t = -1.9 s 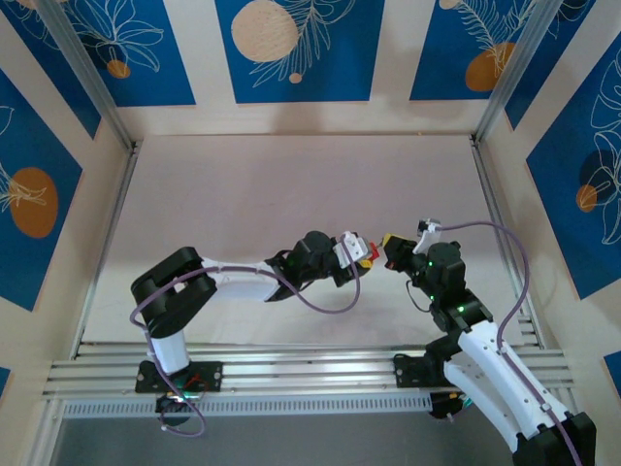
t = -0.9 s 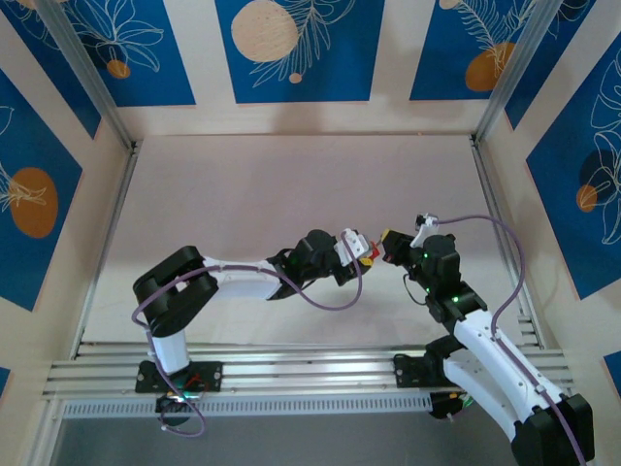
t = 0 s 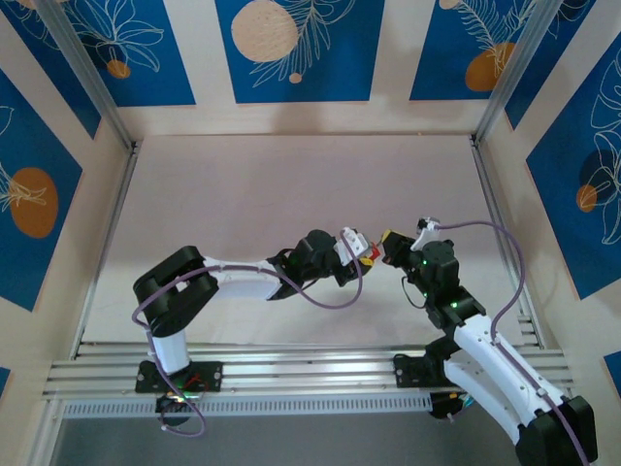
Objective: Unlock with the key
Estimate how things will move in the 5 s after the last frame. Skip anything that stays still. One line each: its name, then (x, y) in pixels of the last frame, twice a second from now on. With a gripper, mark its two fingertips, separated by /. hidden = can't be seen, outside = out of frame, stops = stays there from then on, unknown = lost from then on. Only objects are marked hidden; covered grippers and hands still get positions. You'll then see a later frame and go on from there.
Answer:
red padlock with long shackle: (368, 254) (370, 254) (370, 253) (371, 247) (373, 246) stops
small silver key: (382, 242) (382, 241) (383, 240) (385, 234) (387, 231) (390, 229) (391, 227) (389, 227) (390, 230) stops
robot's left gripper: (367, 250)/(373, 261) (369, 251)/(375, 262) (370, 251)/(376, 261) (372, 244)/(378, 254) (374, 244)/(380, 253) stops
robot's right gripper: (387, 233)/(388, 233) (386, 230)/(386, 230) (388, 230)/(388, 230) (390, 219)/(391, 220) (392, 218)/(393, 218) (398, 215)/(399, 215) (402, 210)/(402, 210) (395, 212)/(396, 212) (397, 215)/(398, 215) stops

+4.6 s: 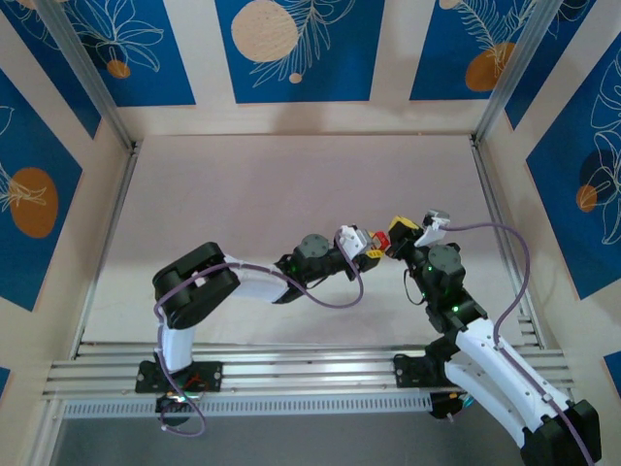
red padlock with long shackle: (376, 244) (375, 243) (375, 243) (375, 243) (373, 243) (371, 244) (369, 242) (368, 241) (367, 238) (367, 235) (368, 231)
robot's left gripper: (377, 240)/(383, 250) (376, 240)/(383, 250) (376, 240)/(383, 250) (376, 239)/(382, 249) (375, 240)/(381, 249) (372, 239)/(379, 249) (370, 237)/(376, 247) (372, 238)/(378, 247) (374, 234)/(379, 244) (374, 228)/(379, 239) (371, 224)/(376, 235)
robot's right gripper: (397, 218)/(397, 219) (396, 218)/(397, 218) (395, 217)/(395, 217) (393, 220)/(394, 220) (391, 222)/(392, 222) (389, 222)/(389, 223) (387, 224)/(388, 224) (382, 226)/(383, 226) (382, 227)/(386, 227) (381, 218)/(394, 219) (390, 212)/(406, 211)

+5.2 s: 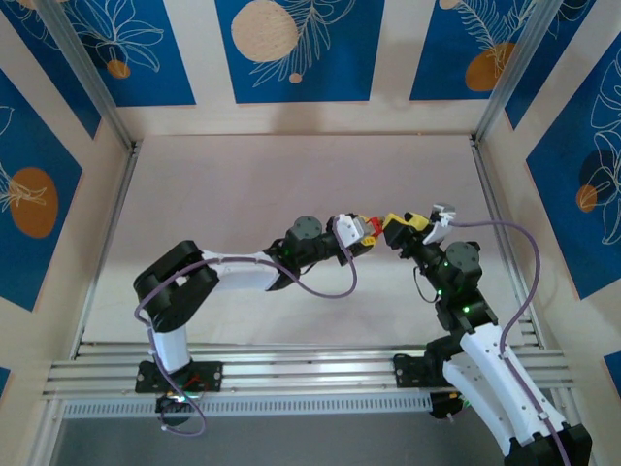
red padlock with long shackle: (368, 229) (367, 230) (364, 230) (350, 232) (343, 237) (342, 240) (342, 241) (341, 242) (336, 235) stops
small silver key: (383, 223) (381, 223) (377, 224) (366, 231) (358, 237) (357, 240) (357, 242) (356, 243) (353, 235) stops
robot's left gripper: (369, 224)/(375, 235) (368, 226)/(374, 238) (364, 226)/(369, 238) (349, 222)/(353, 234) (341, 233)/(344, 244) (342, 235)/(344, 246) (342, 236)/(344, 247) (340, 236)/(342, 247) (335, 227)/(338, 236) stops
robot's right gripper: (390, 215)/(407, 214) (391, 214)/(406, 216) (401, 208)/(416, 212) (381, 220)/(386, 222) (363, 234)/(369, 234) (361, 236)/(368, 236) (362, 236)/(369, 237) (360, 237)/(368, 239) (362, 227)/(373, 233) (351, 230)/(356, 240) (340, 235)/(345, 245)

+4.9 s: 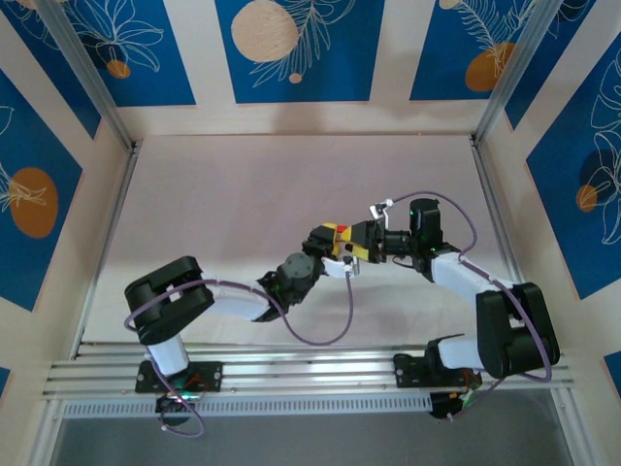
small silver key: (352, 234) (352, 234) (352, 235) (352, 235) (355, 231) (360, 225) (363, 226) (366, 227) (365, 230) stops
robot's left gripper: (335, 228)/(337, 236) (336, 228)/(338, 236) (335, 228)/(337, 236) (335, 229)/(338, 238) (335, 228)/(338, 243) (332, 227)/(338, 253) (322, 220)/(331, 250) (323, 215)/(328, 232) (325, 215)/(330, 237) (329, 222)/(332, 239) (330, 230)/(330, 233)
robot's right gripper: (341, 237)/(346, 246) (338, 230)/(342, 238) (339, 228)/(342, 235) (340, 228)/(343, 234) (344, 225)/(347, 231) (351, 218)/(353, 224) (360, 215)/(363, 221) (358, 219)/(362, 224) (353, 226)/(356, 230) stops

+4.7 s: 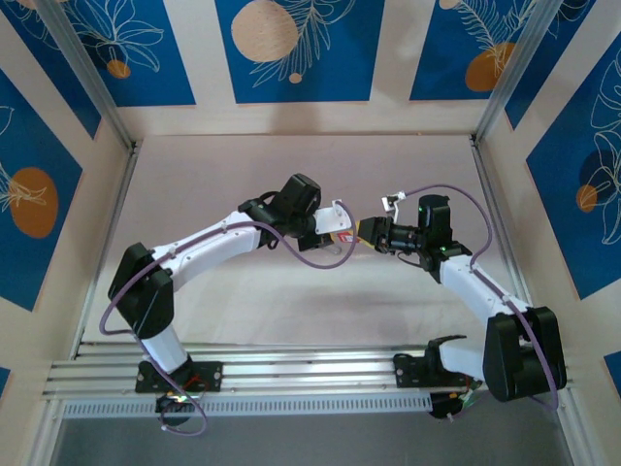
robot's left gripper: (329, 226)/(331, 237) (330, 231)/(330, 233) (329, 232)/(330, 234) (326, 229)/(327, 233) (317, 215)/(323, 237) (309, 201)/(320, 221) (308, 202)/(322, 225) (338, 221)/(348, 250) (344, 220)/(352, 247) (346, 222)/(351, 240) (347, 226)/(350, 239)

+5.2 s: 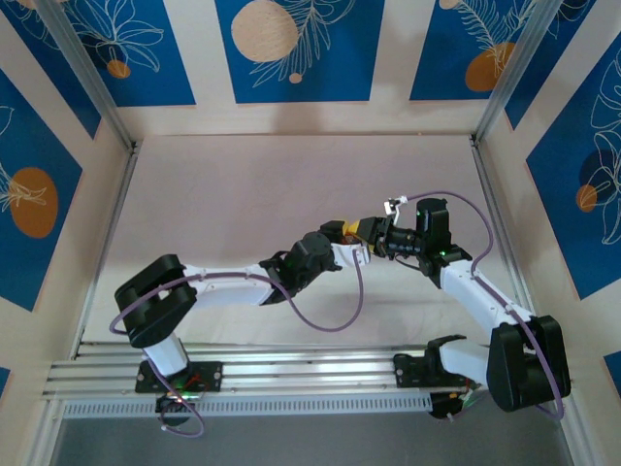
red padlock with long shackle: (343, 237) (336, 235) (304, 225) (288, 222) (291, 230) (291, 240) (291, 242) stops
small silver key: (362, 237) (354, 233) hidden hidden hidden hidden hidden hidden hidden hidden (296, 221)
robot's left gripper: (347, 226)/(350, 239) (344, 228)/(347, 241) (297, 209)/(305, 222) (284, 212)/(294, 221) (291, 226)/(302, 234) (289, 232)/(299, 239) (289, 235)/(300, 242) (285, 232)/(296, 239) (279, 230)/(291, 237) (274, 222)/(292, 231) (266, 221)/(288, 228)
robot's right gripper: (351, 229)/(355, 235) (363, 219)/(368, 229) (380, 212)/(385, 224) (385, 219)/(393, 231) (383, 220)/(392, 232) (382, 221)/(391, 232) (382, 222)/(391, 233) (381, 223)/(390, 234) (380, 222)/(389, 233) (382, 225)/(394, 236) (417, 243)/(424, 248)

